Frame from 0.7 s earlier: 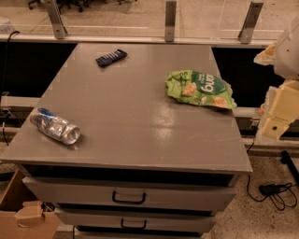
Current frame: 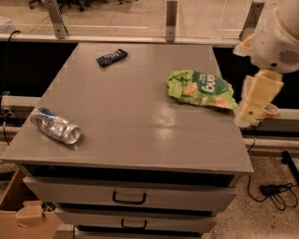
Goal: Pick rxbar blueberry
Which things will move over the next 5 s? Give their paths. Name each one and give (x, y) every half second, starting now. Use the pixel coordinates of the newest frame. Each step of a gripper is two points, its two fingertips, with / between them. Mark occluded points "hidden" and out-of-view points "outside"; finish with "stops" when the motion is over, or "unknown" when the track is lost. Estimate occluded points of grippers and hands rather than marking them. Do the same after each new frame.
robot gripper: (241, 125)/(237, 117) (207, 101)/(205, 94) (174, 78)/(173, 71) (161, 75)/(161, 68) (136, 62)/(137, 55) (116, 51)/(117, 45) (106, 53)/(108, 47) (96, 55)/(99, 49) (94, 58)/(96, 52) (95, 63)/(97, 55) (96, 66)/(98, 56)

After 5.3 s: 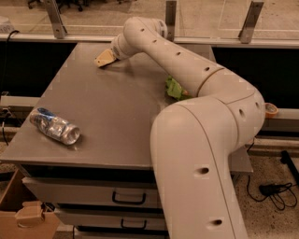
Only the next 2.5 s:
dark blue rxbar blueberry bar: (111, 58) (110, 59) (107, 59) (110, 57) (120, 40) (128, 27)
robot gripper: (96, 66)/(98, 56) (97, 66)/(99, 59) (98, 66)/(100, 61) (100, 62)/(102, 57) (113, 40)/(114, 36) (123, 22)/(123, 18)

